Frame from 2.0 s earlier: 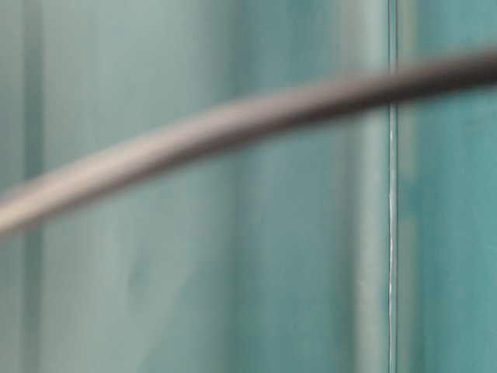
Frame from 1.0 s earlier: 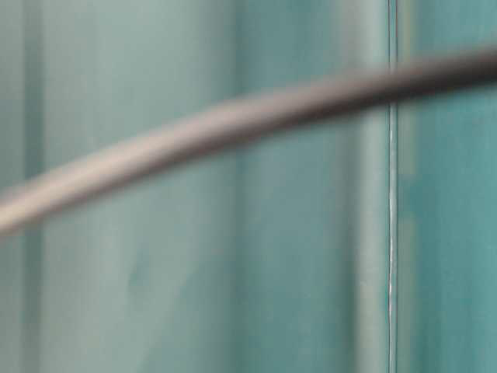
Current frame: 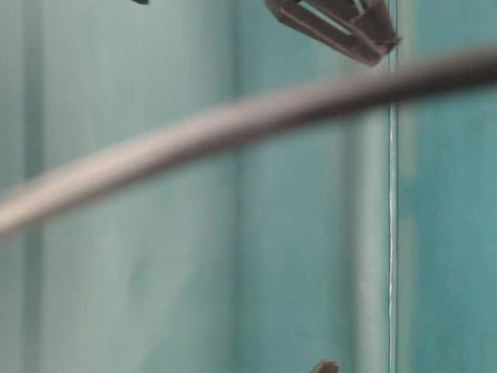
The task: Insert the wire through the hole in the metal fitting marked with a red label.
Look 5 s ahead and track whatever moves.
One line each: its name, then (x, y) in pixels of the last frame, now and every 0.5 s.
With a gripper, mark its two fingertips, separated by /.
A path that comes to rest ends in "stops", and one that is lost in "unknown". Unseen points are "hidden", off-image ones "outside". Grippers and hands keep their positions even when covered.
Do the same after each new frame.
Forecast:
thin white wire: hidden hidden hidden hidden hidden hidden hidden hidden hidden (433, 84) (385, 93)
right gripper: (375, 62)/(396, 42) (414, 69)/(435, 46) (453, 75)/(473, 49) (481, 80)/(495, 50) (492, 80)/(495, 48) (495, 78)/(495, 44) (495, 73)/(495, 55) (495, 72)/(495, 64) (495, 73)/(495, 65) (429, 78)/(438, 69) (381, 90)/(392, 83)

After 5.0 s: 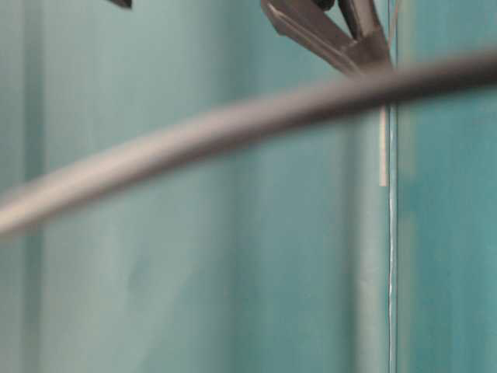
thin white wire: (384, 93) (396, 89) (458, 82) hidden hidden hidden hidden hidden hidden hidden hidden
right gripper: (380, 90)/(391, 83) (397, 75)/(410, 66) (464, 34)/(479, 25) (495, 19)/(495, 9) outside outside outside outside outside outside outside

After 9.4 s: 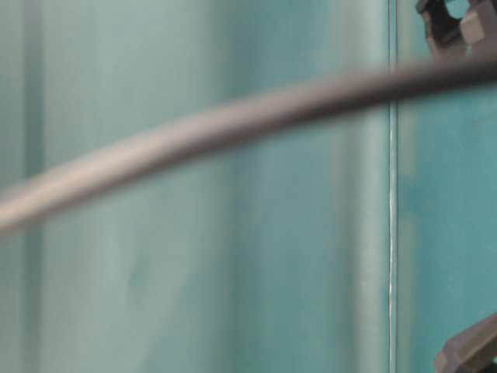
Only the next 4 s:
right gripper: outside outside outside outside (495, 159)/(495, 132) (495, 152)/(495, 123) (495, 144)/(495, 115) stops
left gripper: (495, 286)/(495, 307) (495, 290)/(495, 306) (495, 295)/(495, 305) (495, 299)/(495, 305) (495, 302)/(495, 308) outside outside outside outside

